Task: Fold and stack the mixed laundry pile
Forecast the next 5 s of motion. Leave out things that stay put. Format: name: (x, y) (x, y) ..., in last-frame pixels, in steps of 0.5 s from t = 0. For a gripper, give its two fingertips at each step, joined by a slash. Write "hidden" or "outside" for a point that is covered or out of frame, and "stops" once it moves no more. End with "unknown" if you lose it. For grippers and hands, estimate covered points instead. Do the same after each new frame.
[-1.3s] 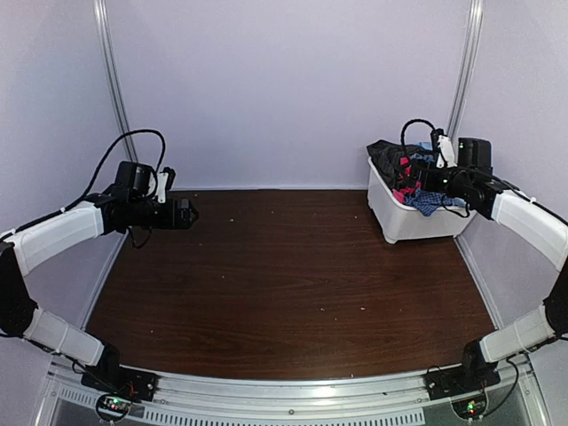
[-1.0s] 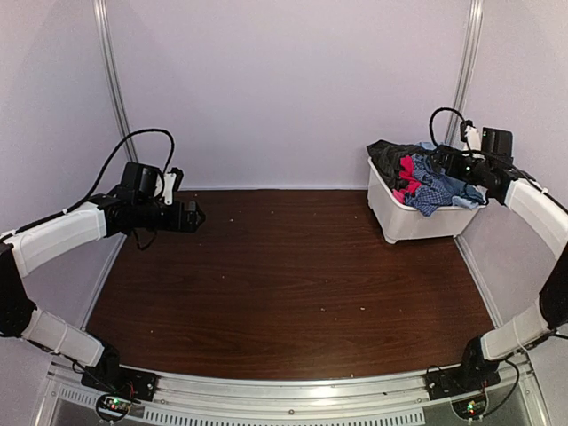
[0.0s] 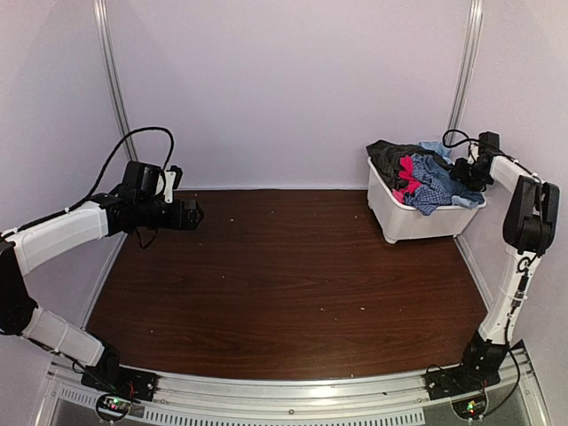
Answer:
blue T-shirt: (449, 180) (452, 156) (454, 133) (457, 110) (356, 96) (309, 180) (297, 244) (297, 244) (286, 236) (269, 219) (265, 201)
robot's left gripper: (173, 214)/(203, 216) (171, 213)/(201, 215) (171, 214)/(201, 214) (170, 212)/(200, 210) (162, 199)/(188, 190) (161, 204)/(185, 195) (208, 234)/(233, 235) (261, 259)/(277, 262) (222, 220)/(223, 220) (151, 191)/(151, 191) (129, 159)/(130, 159)
robot's right gripper: (449, 174)/(463, 181) (456, 162)/(458, 163) (473, 102)/(474, 104) (460, 60)/(462, 62) (365, 28)/(366, 30) (341, 112)/(360, 125) (320, 192)/(341, 192) (312, 245)/(330, 240) (352, 213)/(353, 213) (373, 184)/(374, 184) (377, 145)/(378, 146)

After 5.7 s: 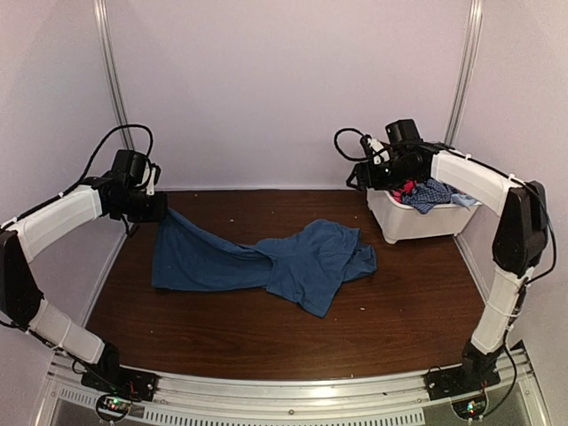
blue T-shirt: (264, 262) (264, 262) (264, 262) (264, 262) (277, 190) (271, 208) (259, 220) (257, 227) (262, 234) (262, 234) (266, 226)
robot's left gripper: (164, 212)/(164, 212) (166, 218)/(167, 218) (167, 218)/(167, 218) (168, 219)/(168, 219) (174, 157)/(175, 157) (147, 210)/(162, 206) (147, 261)/(166, 256) (170, 223)/(186, 221) (184, 234)/(199, 232) (186, 228)/(201, 226) (189, 233)/(199, 232)
robot's right gripper: (346, 184)/(365, 184) (313, 296)/(327, 286) (305, 319)/(320, 304) (312, 295)/(313, 294) (347, 118)/(348, 118) (367, 179)/(368, 179) (364, 236)/(365, 236) (380, 238)/(381, 238) (374, 279)/(375, 279) stops

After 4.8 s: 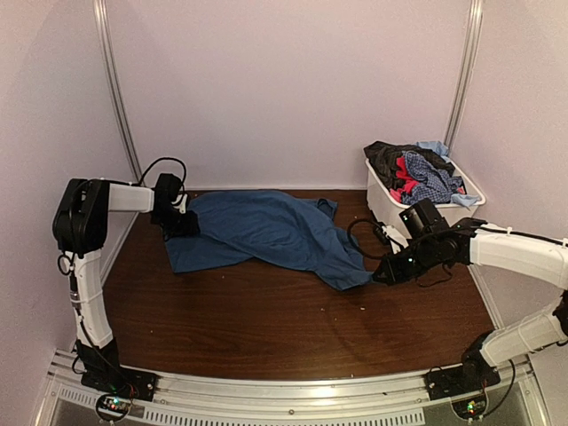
blue T-shirt: (262, 234) (273, 213) (283, 191) (288, 163) (278, 140) (283, 153) (276, 223) (268, 293) (268, 293) (268, 293) (262, 279)
robot's left gripper: (186, 234)/(200, 232) (196, 231)/(196, 231) (186, 193)/(186, 193) (145, 81)/(145, 81) (106, 47)/(107, 47) (45, 13)/(45, 12) (135, 152)/(135, 151) (136, 180)/(159, 175) (168, 212)/(183, 209) (179, 225)/(188, 224) (164, 219)/(170, 218)
robot's right gripper: (373, 279)/(374, 278) (373, 279)/(374, 279) (379, 195)/(380, 195) (405, 58)/(406, 59) (440, 23)/(441, 24) outside (355, 97)/(356, 97) (327, 141)/(357, 131) (329, 199)/(354, 191) (330, 241)/(349, 234) (320, 224)/(336, 217)

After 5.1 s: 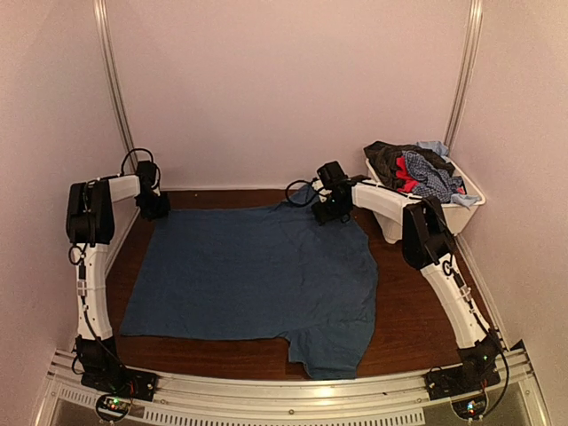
blue T-shirt: (260, 276) (260, 276) (260, 276) (260, 269) (260, 261) (260, 255) (260, 255) (260, 255) (263, 259) stops
robot's left gripper: (161, 217)/(168, 215) (153, 215)/(168, 209) (166, 243)/(181, 240) (175, 232)/(184, 230) (156, 234)/(174, 229) (140, 270)/(157, 261) (133, 281)/(150, 272) (125, 292)/(142, 283) (125, 308)/(140, 300) (129, 314)/(140, 308) (133, 306)/(133, 306)
robot's right gripper: (319, 218)/(336, 211) (316, 191)/(338, 184) (328, 255)/(348, 246) (331, 235)/(350, 229) (331, 220)/(353, 215) (350, 312)/(368, 309) (340, 317)/(356, 315) (348, 318)/(349, 318) (359, 318)/(360, 318) (358, 319)/(359, 319) (359, 311)/(360, 311)

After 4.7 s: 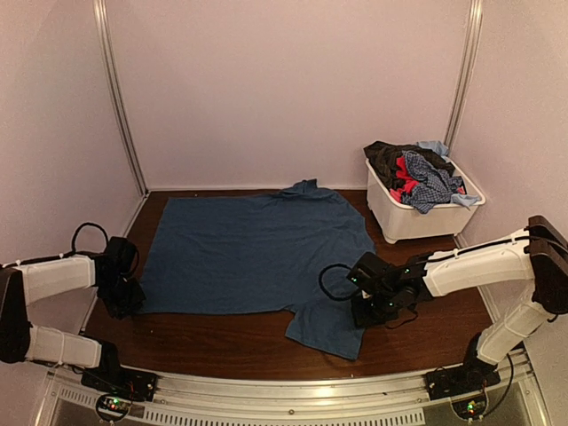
blue T-shirt: (264, 259) (266, 254) (268, 247) (266, 240) (266, 238) (266, 237) (266, 236) (266, 236) (266, 237) (260, 245) (257, 253)
robot's left gripper: (131, 311)/(137, 308) (130, 299)/(130, 299) (131, 279)/(132, 278) (138, 253)/(138, 253) (146, 253)/(147, 252) (147, 246)/(148, 245) (151, 252)/(151, 251) (140, 245)/(154, 235) (165, 264)/(176, 258) (149, 279)/(161, 272) (226, 269)/(240, 267)
robot's right gripper: (358, 319)/(359, 319) (361, 306)/(362, 306) (368, 271)/(369, 271) (357, 240)/(358, 240) (355, 240)/(356, 240) (354, 232)/(355, 232) (352, 237)/(353, 237) (348, 224)/(362, 224) (352, 266)/(362, 266) (345, 292)/(356, 291) (353, 295)/(364, 296)

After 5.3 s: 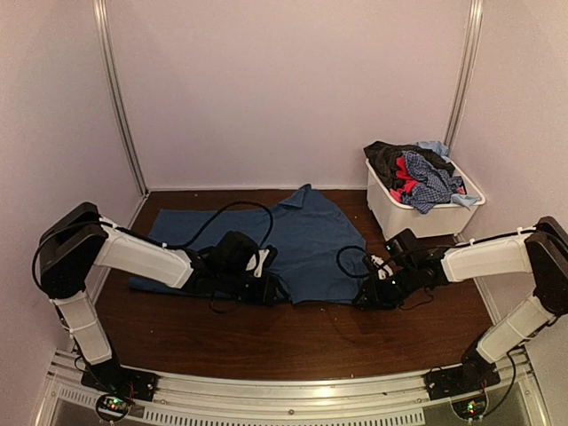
robot's left gripper: (277, 297)/(288, 297) (290, 302)/(300, 301) (292, 302)/(301, 301) (294, 302)/(302, 300) (297, 301)/(299, 301) (296, 295)/(296, 295) (289, 261)/(289, 261) (280, 258)/(280, 258) (272, 250)/(275, 249) (277, 237)/(286, 235) (280, 242)/(289, 242)
robot's right gripper: (353, 305)/(363, 306) (358, 300)/(369, 302) (354, 296)/(363, 298) (354, 298)/(361, 299) (355, 290)/(355, 290) (352, 275)/(353, 275) (345, 249)/(346, 249) (339, 239)/(339, 239) (334, 227)/(334, 227) (336, 232)/(336, 232) (336, 234)/(336, 234)

